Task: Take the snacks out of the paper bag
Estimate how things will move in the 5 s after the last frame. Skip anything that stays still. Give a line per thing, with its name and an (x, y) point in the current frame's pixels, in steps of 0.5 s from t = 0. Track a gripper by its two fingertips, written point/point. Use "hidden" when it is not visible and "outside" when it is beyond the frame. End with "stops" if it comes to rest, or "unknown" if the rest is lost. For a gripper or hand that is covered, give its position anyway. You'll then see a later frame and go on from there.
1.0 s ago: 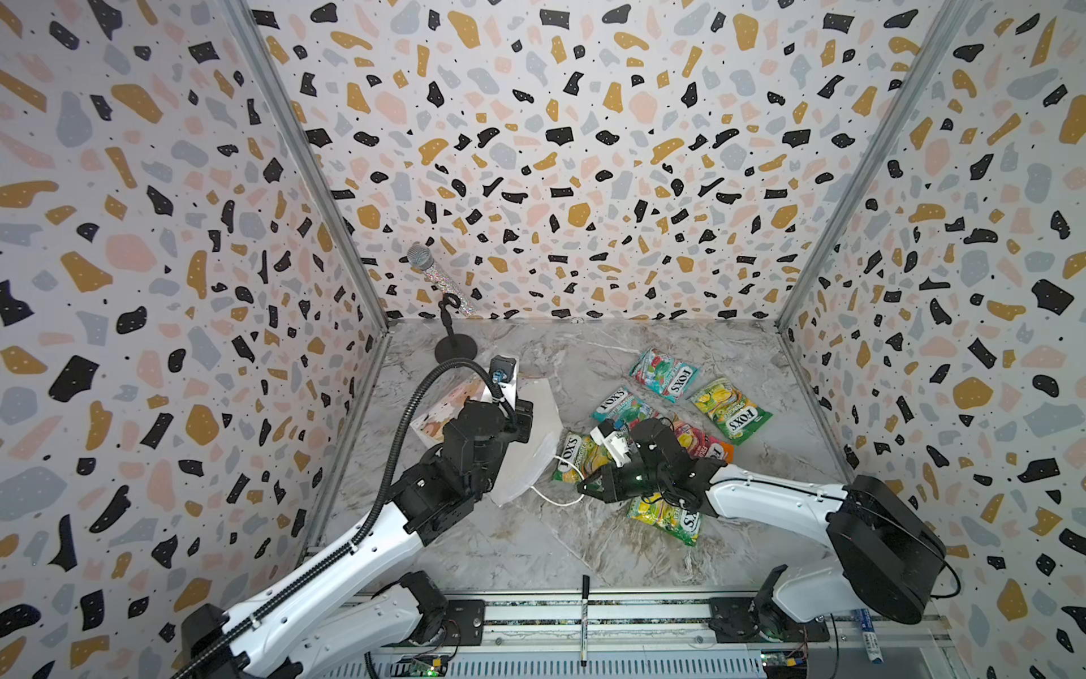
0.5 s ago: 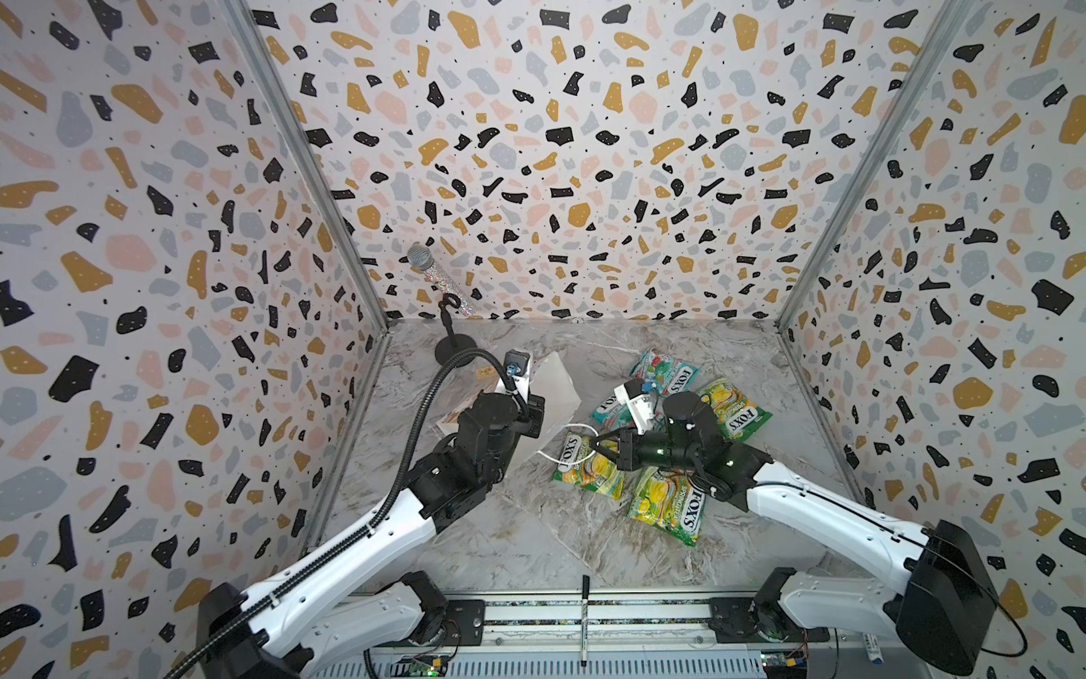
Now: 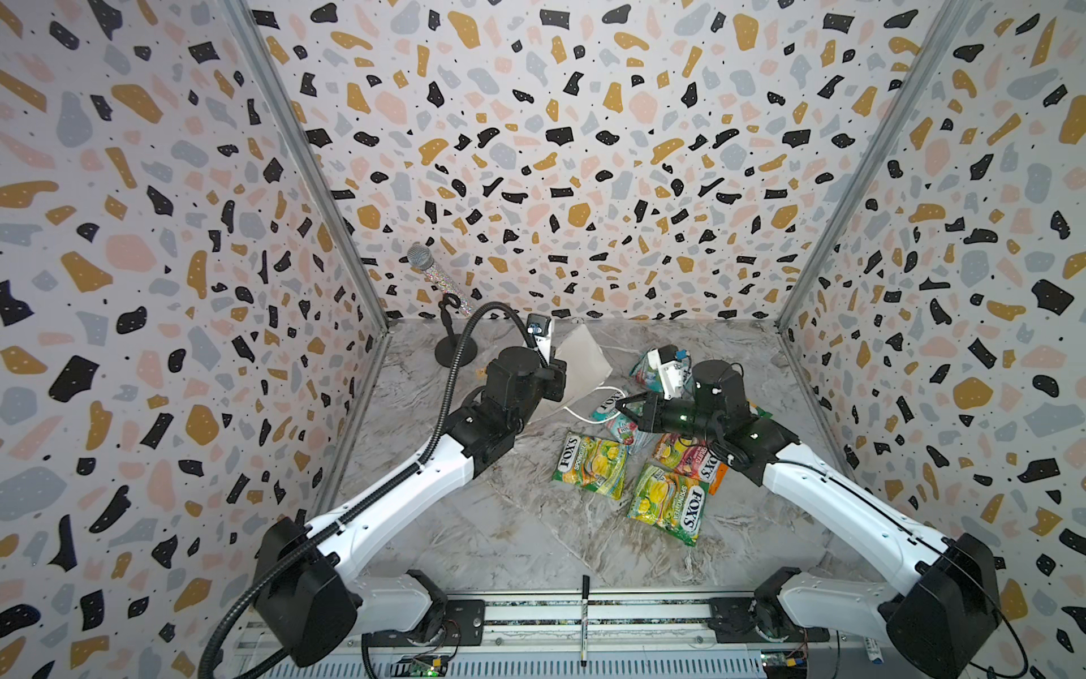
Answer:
robot's left gripper: (553, 350)/(554, 350) (556, 338)/(557, 338) (545, 327)/(555, 328) (521, 312)/(563, 317) (481, 282)/(534, 288) (424, 357)/(477, 346) (399, 411)/(448, 393) (392, 433)/(439, 417) (400, 433)/(446, 421) (410, 431)/(456, 423) (410, 430)/(455, 422)
robot's right gripper: (616, 404)/(617, 404) (623, 384)/(623, 384) (600, 345)/(607, 348) (589, 308)/(607, 313) (613, 300)/(635, 304) (692, 352)/(722, 356) (730, 399)/(763, 405) (740, 415)/(773, 422) (729, 420)/(762, 424) (718, 420)/(751, 421) (711, 414)/(754, 414)

